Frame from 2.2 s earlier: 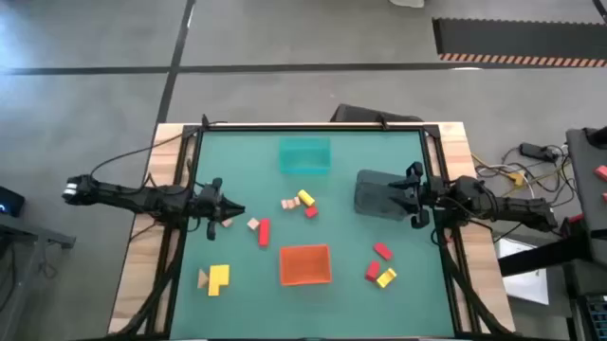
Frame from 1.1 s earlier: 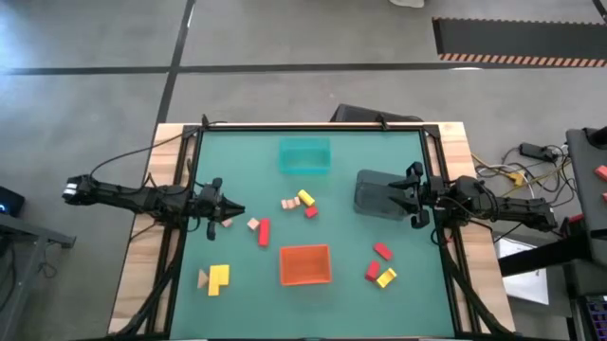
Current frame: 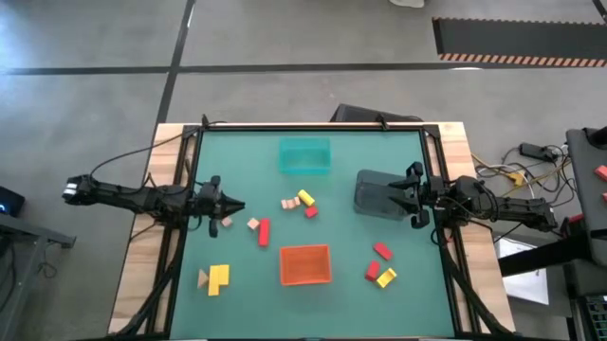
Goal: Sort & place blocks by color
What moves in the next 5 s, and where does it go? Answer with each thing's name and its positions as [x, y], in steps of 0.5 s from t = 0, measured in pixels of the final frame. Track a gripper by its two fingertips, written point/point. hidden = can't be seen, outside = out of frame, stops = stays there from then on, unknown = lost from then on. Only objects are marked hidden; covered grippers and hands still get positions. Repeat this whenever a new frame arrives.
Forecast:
robot's left gripper: [246, 206]/[246, 207] [243, 184]/[243, 186] [234, 168]/[234, 169] [231, 155]/[231, 155] [250, 169]/[250, 169] [253, 227]/[253, 227] [253, 234]/[253, 235] [252, 224]/[255, 233] [251, 221]/[256, 230] [249, 217]/[254, 226] [254, 215]/[260, 224]
robot's right gripper: [383, 199]/[382, 189] [388, 178]/[387, 173] [399, 162]/[397, 158] [411, 147]/[411, 142] [399, 141]/[401, 133] [387, 129]/[392, 121] [384, 129]/[389, 121] stops

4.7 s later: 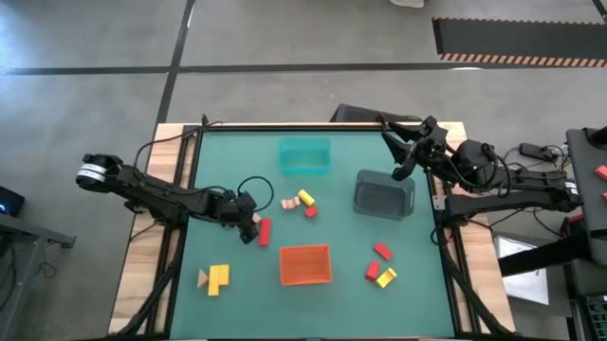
wooden cube: [255, 220] [254, 218] [251, 217] [261, 218] [274, 191] [291, 165] [303, 150] [306, 152] stops
robot's left gripper: [249, 214]/[255, 223] [252, 213]/[258, 221] [249, 214]/[254, 221] [261, 217]/[263, 223] [276, 194]/[278, 201] [291, 162]/[294, 169] [305, 148]/[306, 155] [303, 150]/[304, 156] [304, 150]/[306, 157] [304, 150]/[306, 157] [305, 142]/[308, 152]
robot's right gripper: [381, 132]/[386, 124] [381, 132]/[386, 124] [381, 132]/[386, 124] [380, 133]/[385, 125] [381, 133]/[384, 126] [393, 130]/[395, 124] stops

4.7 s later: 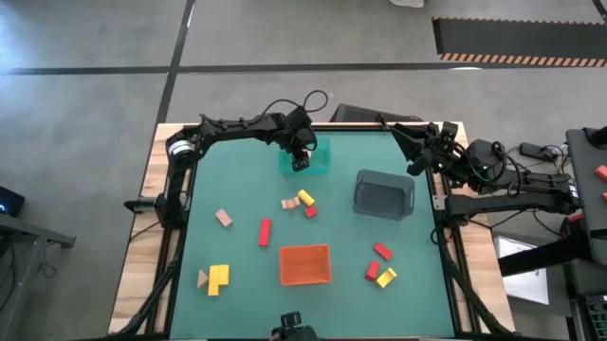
robot's left gripper: [304, 149]/[307, 157] [306, 133]/[310, 144] [299, 125]/[304, 135] [296, 144]/[299, 156] [284, 149]/[285, 162] [280, 147]/[280, 160] [282, 147]/[282, 160] stops
robot's right gripper: [390, 130]/[392, 125] [388, 133]/[388, 130] [366, 157]/[364, 156] [355, 202]/[358, 200] [372, 253]/[379, 251] [385, 257]/[394, 253] [383, 257]/[394, 250] [379, 260]/[389, 252] [380, 259]/[384, 255] [379, 260]/[384, 256] [371, 247]/[376, 242]

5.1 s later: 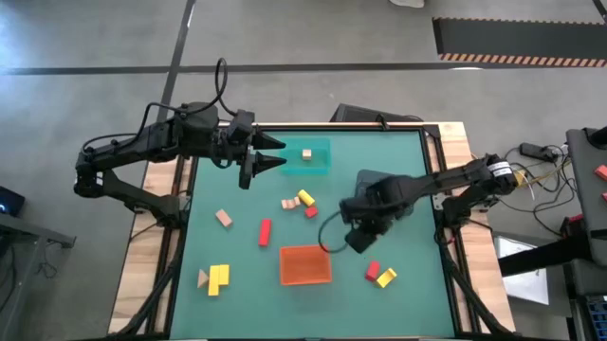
red rectangular block: hidden hidden hidden [376, 186] [374, 195] stops
robot's left gripper: [285, 146]/[286, 159] [284, 141]/[286, 154] [282, 134]/[286, 147] [281, 131]/[285, 143] [280, 130]/[285, 142] [280, 128]/[285, 140] [282, 129]/[288, 140] [281, 147]/[286, 159] [282, 180]/[284, 193] [286, 194]/[288, 205] [293, 199]/[295, 210]
robot's right gripper: [365, 241]/[370, 236] [359, 210]/[364, 206] [370, 194]/[373, 189] [379, 192]/[380, 186] [377, 200]/[377, 195] [379, 201]/[380, 196] [376, 202]/[377, 192] [368, 192]/[371, 183] [358, 177]/[362, 168] [351, 168]/[355, 159] [349, 172]/[353, 164]

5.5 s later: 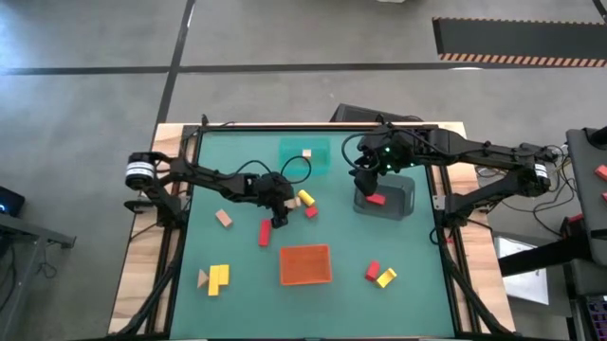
wooden arch block: [291, 203] [291, 203] [294, 177] [298, 151] [299, 146] [299, 149] [306, 139] [300, 147] [296, 151] [294, 152] hidden
robot's left gripper: [289, 198]/[291, 209] [288, 201]/[290, 208] [288, 190]/[290, 198] [294, 152]/[296, 159] [294, 145]/[297, 152] [287, 153]/[291, 158] [297, 137]/[302, 142] [289, 152]/[293, 157] [286, 151]/[291, 157] [287, 148]/[292, 155] [291, 142]/[296, 150]
robot's right gripper: [349, 172]/[353, 164] [349, 172]/[353, 164] [349, 171]/[354, 163] [349, 171]/[354, 163] [349, 171]/[354, 163] [349, 170]/[354, 163] [349, 170]/[354, 163] [349, 170]/[354, 163] [349, 171]/[354, 164] [349, 171]/[354, 164] [348, 184]/[353, 180]

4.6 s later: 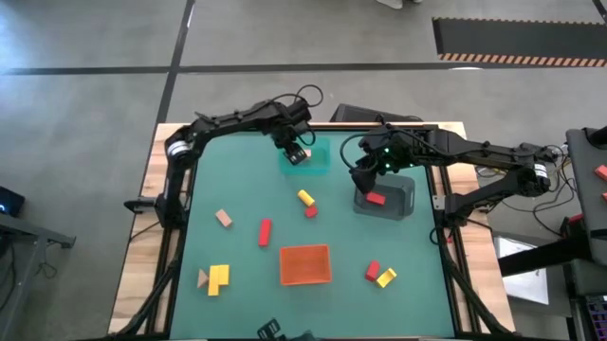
yellow arch block: [386, 278] [386, 278] [386, 278] [386, 278] [386, 278] [386, 278] [386, 278] [385, 278] [384, 278] [384, 272] [357, 266]
robot's left gripper: [287, 147]/[292, 153] [292, 142]/[297, 150] [292, 149]/[296, 159] [286, 155]/[289, 165] [285, 156]/[289, 166] [285, 156]/[289, 166] [285, 155]/[289, 165] [285, 155]/[289, 165] [285, 155]/[289, 164] [284, 159]/[287, 169] [276, 159]/[278, 170]
robot's right gripper: [349, 171]/[354, 164] [348, 190]/[353, 187] [367, 242]/[375, 239] [387, 274]/[397, 272] [391, 271]/[399, 267] [388, 270]/[395, 266] [389, 274]/[396, 270] [385, 278]/[390, 275] [391, 275]/[391, 275] [394, 269]/[394, 269] [368, 263]/[368, 263]

